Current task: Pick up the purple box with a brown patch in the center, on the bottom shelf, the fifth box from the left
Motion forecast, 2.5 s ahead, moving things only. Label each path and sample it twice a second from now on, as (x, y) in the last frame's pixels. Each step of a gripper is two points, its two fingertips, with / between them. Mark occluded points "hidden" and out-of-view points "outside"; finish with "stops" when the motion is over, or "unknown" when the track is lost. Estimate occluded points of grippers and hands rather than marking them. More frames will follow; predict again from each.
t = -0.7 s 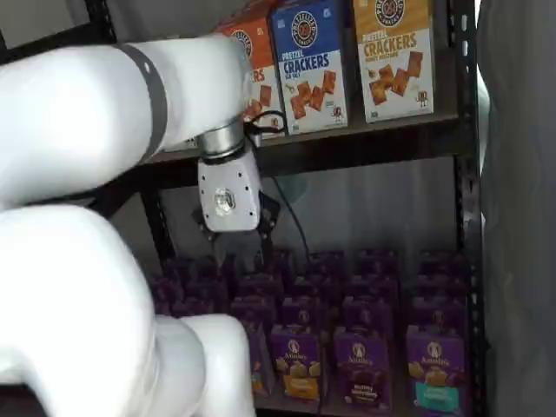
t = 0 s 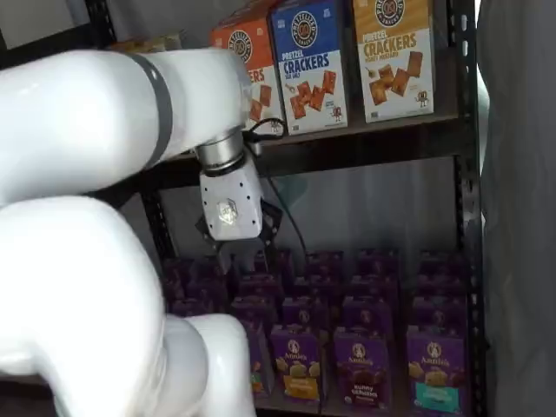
gripper: (229, 266)/(271, 263) (241, 291)/(281, 291) (260, 314)/(299, 316) (274, 340)/(311, 341) (286, 354)/(321, 354) (299, 360)/(333, 359)

